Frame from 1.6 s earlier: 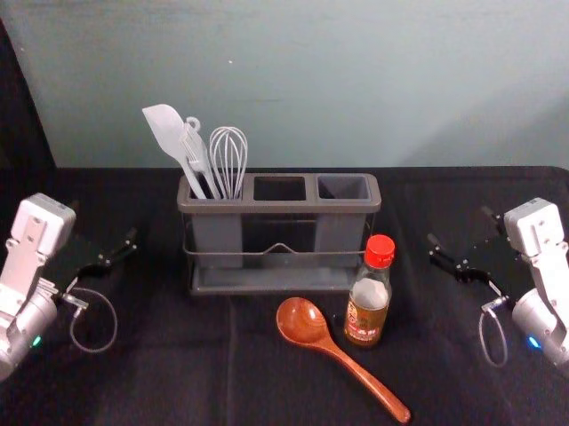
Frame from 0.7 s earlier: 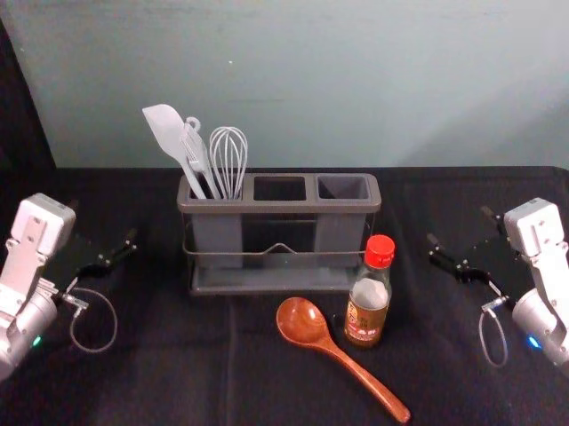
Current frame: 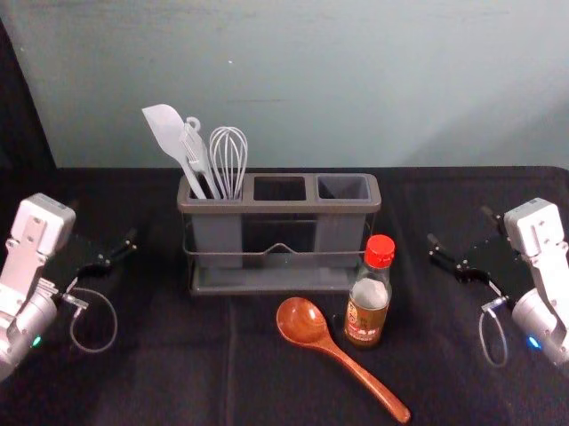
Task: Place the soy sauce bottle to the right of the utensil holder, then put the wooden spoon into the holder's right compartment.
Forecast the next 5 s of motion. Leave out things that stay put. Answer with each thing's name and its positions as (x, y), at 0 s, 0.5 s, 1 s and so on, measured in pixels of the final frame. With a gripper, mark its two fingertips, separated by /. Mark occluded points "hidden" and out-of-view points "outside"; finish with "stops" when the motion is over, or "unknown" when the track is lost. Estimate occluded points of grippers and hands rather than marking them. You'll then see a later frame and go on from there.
soy sauce bottle with red cap: (369, 293) (369, 293) (369, 293) (369, 293) (369, 293) (369, 293) (369, 293) (369, 293) (370, 293) (382, 283) (402, 274)
robot's right gripper: (432, 239)/(482, 211) (432, 239)/(482, 211) (432, 239)/(482, 211) (452, 229)/(505, 203) (454, 191)/(510, 160) (382, 237)/(432, 205) (364, 259)/(414, 227) (342, 256)/(390, 223) (347, 254)/(386, 228) (360, 246)/(379, 234) (416, 222)/(435, 211)

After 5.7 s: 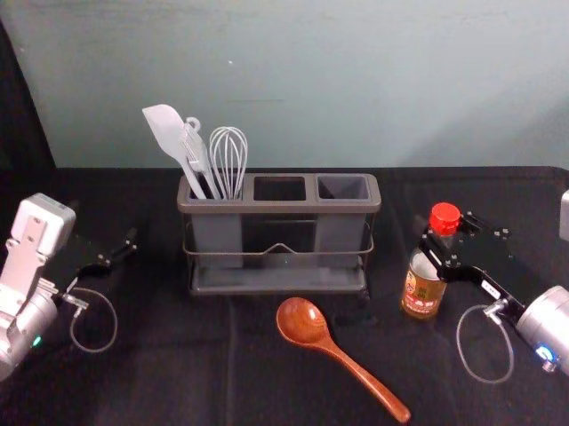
soy sauce bottle with red cap: (429, 264) (417, 249) (405, 234) (398, 225) stops
robot's right gripper: (419, 221)/(439, 210) (415, 187)/(435, 180) (394, 178)/(414, 171) (390, 173)/(430, 162) (412, 146)/(474, 129) (337, 228)/(394, 199) (315, 269)/(369, 238) (302, 316)/(350, 280) (289, 342)/(330, 304) (276, 341)/(317, 306) (274, 341)/(315, 307)

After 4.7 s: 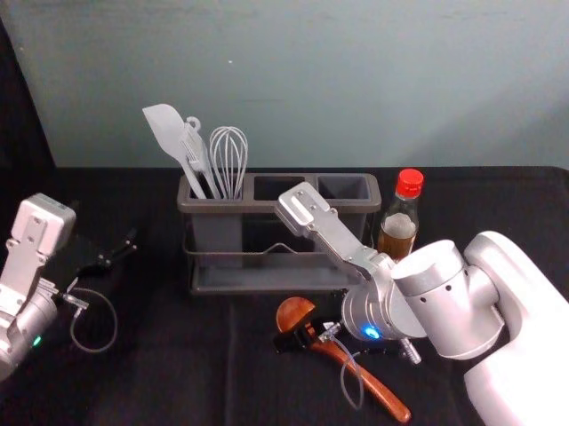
wooden spoon: (337, 353) (337, 353) (341, 348) (349, 332) (345, 301) (344, 298) (341, 255) (332, 153) (333, 73) (329, 108) (330, 140)
robot's right gripper: (275, 341)/(316, 306) (274, 342)/(315, 308) (281, 343)/(315, 313) (294, 309)/(332, 280) (295, 277)/(335, 243) (294, 277)/(335, 243) (297, 230)/(342, 196) (283, 124)/(333, 84) (295, 41)/(348, 13) (290, 67)/(340, 45) (295, 108)/(343, 89)

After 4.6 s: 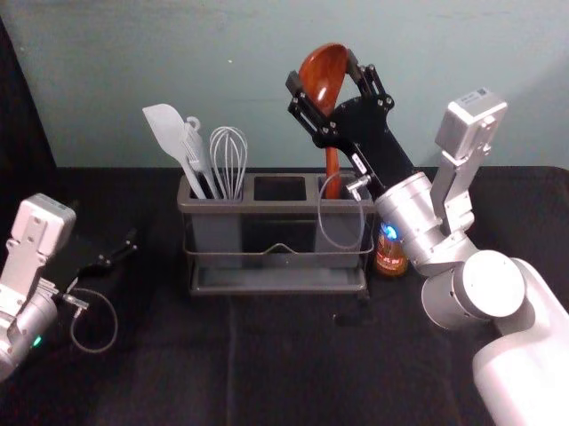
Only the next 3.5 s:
wooden spoon: (328, 115) (331, 146) (333, 176) (331, 179) (329, 182) stops
robot's right gripper: (292, 75)/(342, 54) (296, 112)/(344, 94) (307, 136)/(354, 120) (319, 80)/(383, 62) (366, 12)/outside (436, 82)/(507, 45) (447, 195)/(502, 168) (444, 192)/(500, 165)

